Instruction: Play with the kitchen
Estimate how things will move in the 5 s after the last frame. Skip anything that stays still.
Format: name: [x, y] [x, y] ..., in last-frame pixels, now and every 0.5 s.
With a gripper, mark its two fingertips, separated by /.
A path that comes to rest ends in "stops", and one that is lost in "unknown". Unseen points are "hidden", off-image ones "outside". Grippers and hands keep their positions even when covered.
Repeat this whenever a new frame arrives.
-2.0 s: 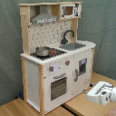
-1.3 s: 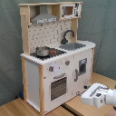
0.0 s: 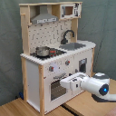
gripper: [61, 79]/[69, 75] [62, 75]/[69, 72] [60, 73]/[67, 69] [56, 72]/[63, 68] [51, 71]/[58, 67] [48, 70]/[55, 67] [51, 68]/[51, 68] stops

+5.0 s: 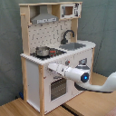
gripper: [52, 68]/[52, 68] [52, 68]/[52, 68] [52, 68]/[52, 68] [50, 66]/[53, 70] [50, 66]/[54, 73] [55, 66]/[59, 74] [58, 61]/[62, 68] [61, 53]/[64, 61] [64, 45]/[67, 53] [65, 41]/[68, 50] [65, 37]/[68, 48]

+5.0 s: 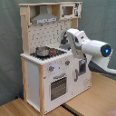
gripper: [65, 37]/[68, 48] [66, 32]/[69, 43] [64, 30]/[68, 41] [62, 30]/[66, 41] [61, 31]/[65, 42] [59, 34]/[64, 44] [57, 37]/[62, 45] [56, 38]/[61, 46] [55, 40]/[60, 47] [54, 43]/[60, 49] [53, 45]/[59, 51]

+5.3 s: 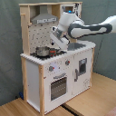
gripper: [53, 45]/[58, 51] [52, 45]/[57, 51] [50, 46]/[56, 51] [48, 47]/[54, 52] [47, 48]/[52, 53] [46, 50]/[52, 54] [47, 50]/[53, 54] [50, 52]/[50, 52] [51, 50]/[51, 50] [50, 48]/[53, 50] [47, 49]/[53, 53]

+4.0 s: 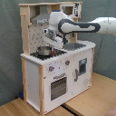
small steel pot: [44, 51] [44, 51] [45, 51] [44, 51] [43, 49] [46, 48] [51, 46] [56, 46] [58, 50] [63, 51] [68, 50]
gripper: [51, 50]/[51, 50] [50, 48]/[53, 50] [47, 49]/[53, 53] [47, 51]/[49, 53] [48, 51]/[48, 51] [52, 50]/[52, 50] [57, 47]/[57, 47] [62, 47]/[62, 47] [65, 50]/[65, 50] [69, 52]/[69, 52] [76, 50]/[76, 50]

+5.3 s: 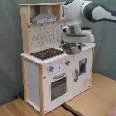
small steel pot: [72, 49] [76, 47] [79, 46] [81, 46] [82, 47] [83, 47] [85, 48] [86, 48] [87, 47] [86, 45] [83, 44]
gripper: [80, 48]/[80, 48] [84, 47]/[84, 47] [86, 46]/[86, 46] [88, 46]/[88, 46] [89, 47]/[89, 47] [90, 47]/[90, 47] [91, 48]/[91, 48] [92, 50]/[92, 50] [93, 49]/[93, 49] [90, 47]/[90, 47] [85, 46]/[85, 46]

